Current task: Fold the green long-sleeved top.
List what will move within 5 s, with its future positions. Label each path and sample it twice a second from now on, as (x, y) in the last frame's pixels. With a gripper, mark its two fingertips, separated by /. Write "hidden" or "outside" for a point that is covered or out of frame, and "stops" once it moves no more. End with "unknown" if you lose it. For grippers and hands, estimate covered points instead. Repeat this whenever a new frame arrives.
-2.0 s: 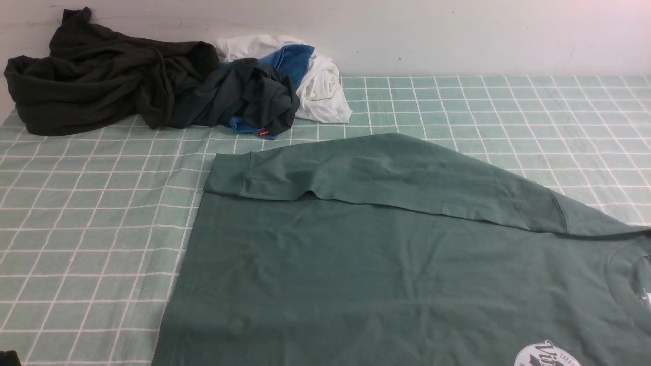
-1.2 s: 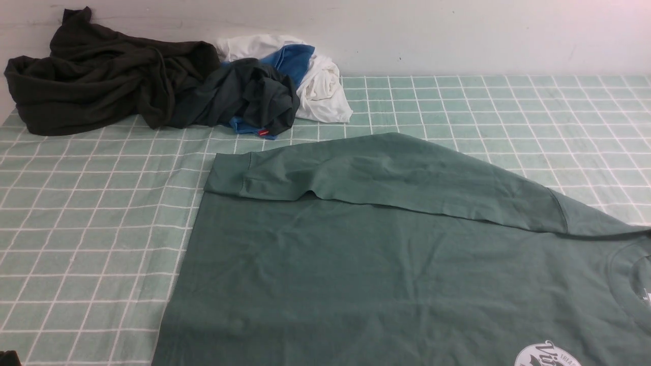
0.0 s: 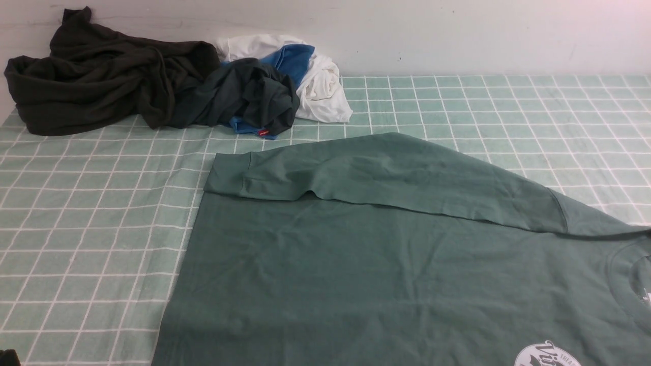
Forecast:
robot's left gripper: (13, 362)/(13, 362) (54, 355)/(54, 355) (42, 332)/(42, 332) (22, 237)/(22, 237) (118, 332)/(119, 333) (184, 361)/outside outside (227, 259)/(228, 261) (235, 199)/(238, 203) (211, 160)/(241, 178) (200, 170)/(231, 177)
robot's right gripper: outside outside outside outside (611, 359)/(611, 359) outside (599, 356)/(599, 356) (618, 338)/(618, 338) (640, 322)/(640, 322) (614, 276)/(614, 276) (615, 253)/(615, 253)

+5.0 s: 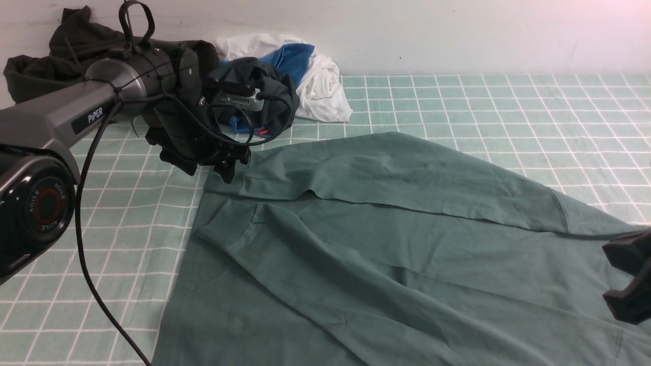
robot's left gripper: (200, 170)/(231, 177) (221, 179)/(223, 180) (251, 129)/(251, 129) (200, 133)/(203, 133) (157, 317)/(189, 328) outside outside outside outside outside outside
robot's right gripper: (615, 253)/(615, 253) (615, 254)/(615, 254) (616, 253)/(616, 253) (618, 258)/(618, 258) (626, 270)/(626, 270) (587, 337)/(587, 337) (582, 334)/(582, 334) (582, 335)/(582, 335) (582, 334)/(582, 334) outside outside

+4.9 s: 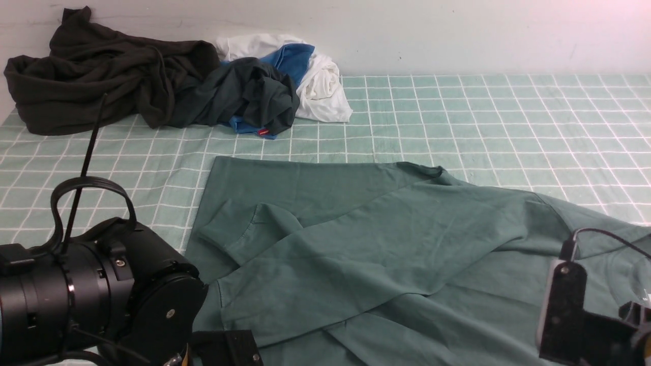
green long-sleeved top: (403, 285) (403, 285) (403, 285) (395, 251) (396, 216) (403, 216) stops
robot's left gripper: outside outside outside (165, 308)/(165, 309) (199, 139)/(199, 139) (202, 132)/(214, 145) (202, 131)/(217, 140) (206, 143)/(206, 143) (215, 227)/(215, 227) (201, 269)/(201, 269) (201, 269)/(201, 269)
robot's right gripper: outside outside outside (571, 251)/(571, 249) (524, 164)/(524, 163) (500, 148)/(513, 138) (476, 148)/(500, 138) (389, 170)/(407, 165) (541, 119)/(563, 115) outside (633, 248)/outside

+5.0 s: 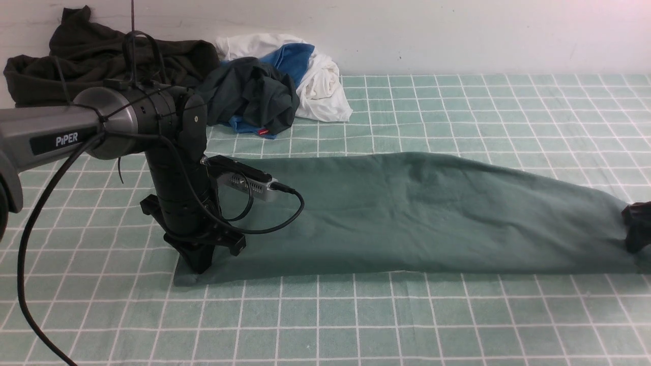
green long-sleeved top: (403, 217) (412, 217) (383, 206) (358, 215) (353, 221) stops
robot's left gripper: (201, 269)/(201, 269) (197, 242)/(197, 242) (134, 146)/(134, 146) (74, 191)/(74, 191) (42, 273)/(42, 273) outside outside stops
robot's right gripper: (633, 248)/outside outside (566, 46)/(571, 45) (267, 165)/(274, 161) (319, 157)/(351, 138) (481, 136)/(481, 135) (616, 179)/(616, 179) (619, 209)/(619, 209) outside outside outside

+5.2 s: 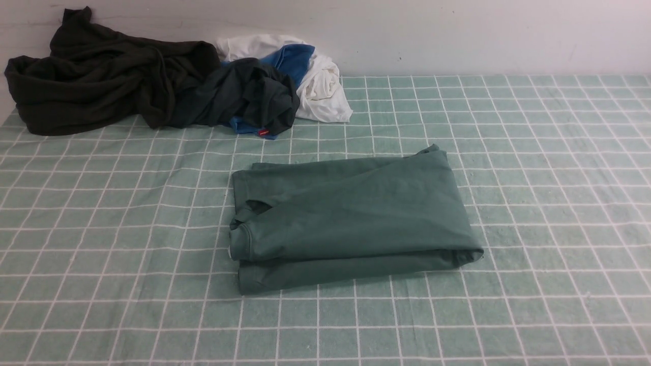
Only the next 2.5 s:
robot's left gripper: outside outside outside (10, 363)/(10, 363) stops

